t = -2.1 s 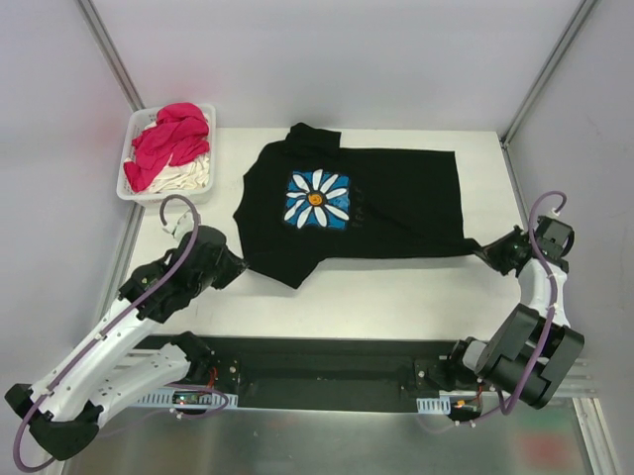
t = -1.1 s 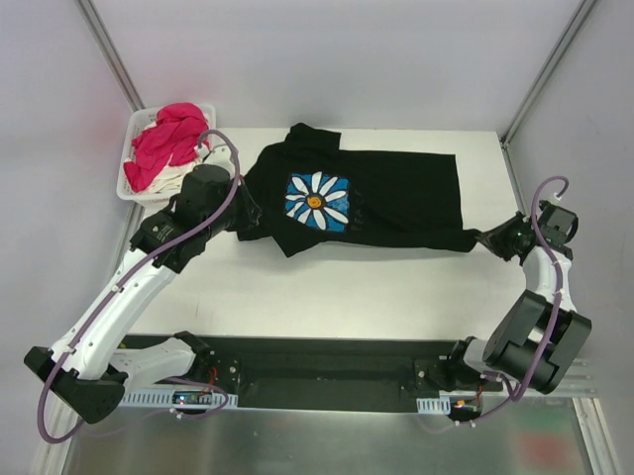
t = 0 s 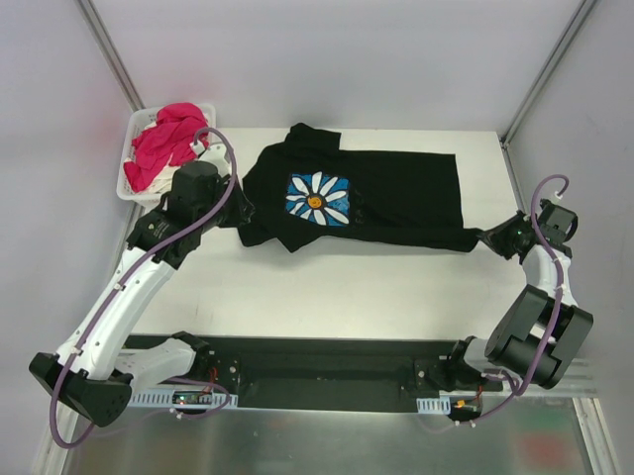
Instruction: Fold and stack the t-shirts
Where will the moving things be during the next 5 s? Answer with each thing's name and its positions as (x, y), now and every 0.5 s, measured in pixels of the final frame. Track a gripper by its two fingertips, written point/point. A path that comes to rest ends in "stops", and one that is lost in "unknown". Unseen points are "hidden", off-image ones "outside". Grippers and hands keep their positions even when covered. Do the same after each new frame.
robot's left gripper: (251, 207)/(252, 207) (253, 208)/(254, 208) (249, 207)/(250, 207) (249, 210)/(251, 210) (245, 212)/(246, 212) (249, 204)/(250, 204) (257, 187)/(258, 187) (266, 172)/(267, 172) (271, 162)/(272, 162) (278, 157)/(279, 157) (267, 154)/(268, 154)
robot's right gripper: (480, 235)/(480, 235) (479, 236)/(479, 236) (479, 236)/(479, 236) (476, 235)/(476, 235) (473, 226)/(473, 226) (469, 216)/(469, 216) (466, 212)/(466, 212) (462, 210)/(462, 210) (460, 208)/(460, 208) stops

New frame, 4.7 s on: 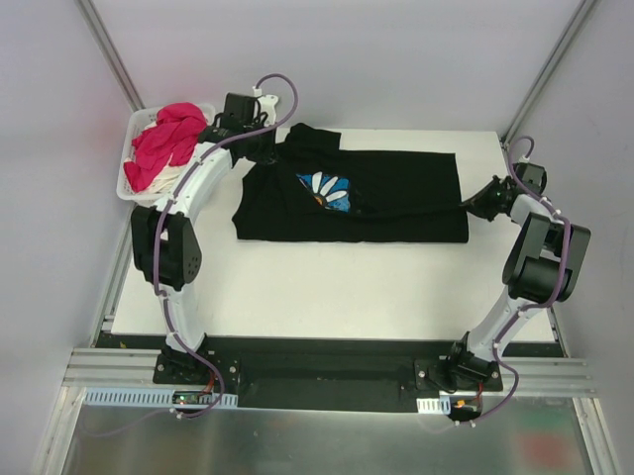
robot's left gripper: (275, 157)/(276, 157) (266, 153)/(267, 153) (269, 152)/(270, 152) (259, 155)/(280, 159) (241, 140)/(275, 131) (253, 242)/(280, 220) (250, 231)/(274, 209) (245, 226)/(270, 207) (240, 215)/(268, 198) (240, 213)/(268, 197) (279, 199)/(303, 178)
robot's right gripper: (462, 205)/(462, 205) (463, 204)/(463, 204) (464, 203)/(464, 203) (457, 194)/(469, 209) (454, 157)/(477, 172) (340, 233)/(363, 242) (308, 224)/(331, 236) (366, 211)/(392, 224) (439, 225)/(465, 243) (448, 223)/(473, 241) (431, 198)/(453, 217)

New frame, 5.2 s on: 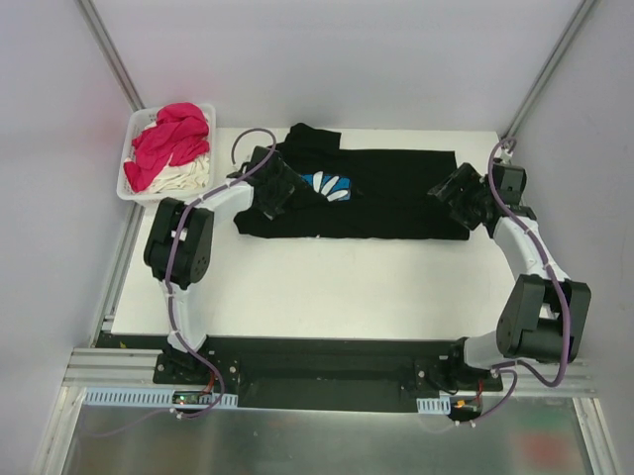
robot's left gripper: (285, 209)/(304, 187) (294, 202)/(305, 185) (304, 182)/(304, 181) (319, 172)/(323, 168) (279, 154)/(305, 139) (286, 195)/(310, 177) (299, 178)/(320, 159) (310, 159)/(329, 141) (266, 164)/(292, 146) (267, 207)/(292, 192) (263, 218)/(288, 203)
robot's right gripper: (430, 192)/(450, 212) (430, 187)/(450, 207) (430, 185)/(451, 205) (428, 192)/(448, 212) (422, 192)/(443, 209) (422, 190)/(442, 207) (422, 191)/(443, 208) (418, 190)/(438, 208) (419, 178)/(440, 195) (417, 202)/(440, 219) (417, 210)/(440, 226)

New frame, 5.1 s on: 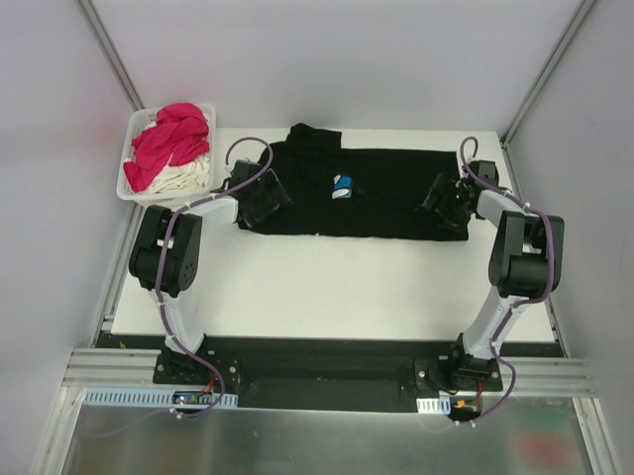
black t-shirt with daisy print: (348, 190) (347, 206) (347, 223) (346, 238) (344, 250) (343, 263) stops
robot's left gripper: (263, 219)/(288, 203) (255, 244)/(281, 227) (246, 271)/(272, 251) (246, 281)/(271, 260) (248, 296)/(273, 274) (237, 300)/(266, 280) (259, 167)/(294, 159) (280, 157)/(309, 156) (292, 164)/(314, 160) (299, 163)/(315, 156) (300, 164)/(313, 158)
robot's right gripper: (418, 210)/(440, 226) (420, 230)/(443, 246) (420, 251)/(442, 271) (422, 263)/(443, 284) (426, 270)/(446, 294) (430, 284)/(453, 309) (447, 184)/(475, 199) (437, 195)/(463, 209) (437, 191)/(461, 206) (443, 188)/(465, 205) (447, 189)/(469, 208)

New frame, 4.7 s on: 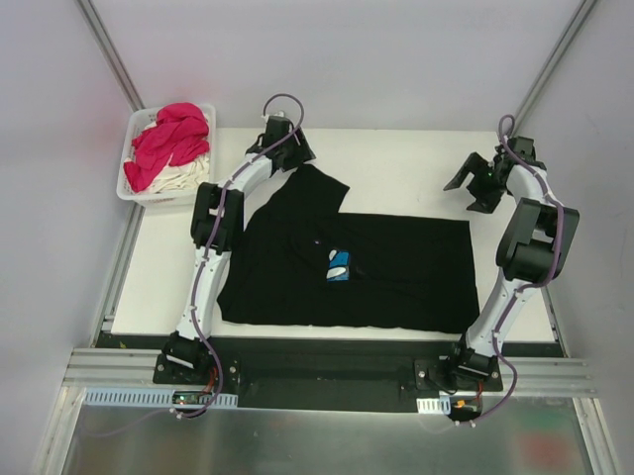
robot's left gripper: (300, 164)/(314, 157) (303, 165)/(310, 161) (305, 165)/(306, 165) (303, 151)/(304, 151) (303, 149)/(304, 149) (304, 149)/(305, 149) (305, 149)/(305, 149) (306, 144)/(307, 143) (305, 130)/(306, 130) (302, 135)/(303, 135) (296, 131)/(297, 131)
robot's right gripper: (446, 189)/(468, 207) (450, 191)/(471, 210) (454, 196)/(476, 215) (456, 199)/(480, 216) (458, 206)/(483, 220) (457, 215)/(470, 222) (465, 219)/(468, 221) (467, 221)/(467, 221) (468, 215)/(468, 215) (479, 215)/(479, 215) (480, 216)/(480, 216)

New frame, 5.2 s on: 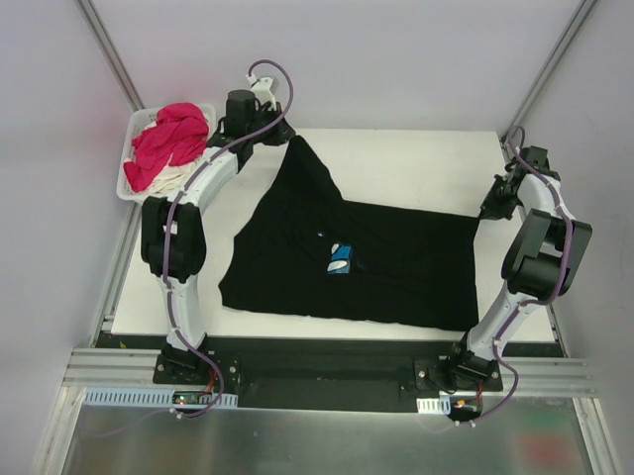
black t-shirt with daisy print: (346, 254) (345, 253) (345, 253) (345, 255) (345, 258) (345, 263) (346, 268) (347, 272) (349, 276) stops
robot's left gripper: (293, 130)/(294, 130) (291, 123)/(292, 123) (287, 127)/(288, 127) (280, 139)/(281, 140) (274, 155)/(275, 155) (267, 169)/(267, 169) (260, 186)/(261, 187) (252, 216)/(253, 216) (246, 239)/(246, 239) (245, 252)/(246, 252) (244, 262)/(245, 262)
robot's right gripper: (481, 217)/(481, 217) (481, 216)/(481, 216) (481, 214)/(481, 214) (481, 220)/(481, 220) (481, 228)/(481, 228) (482, 238)/(482, 238) (488, 247)/(488, 247) (484, 260)/(484, 260) stops

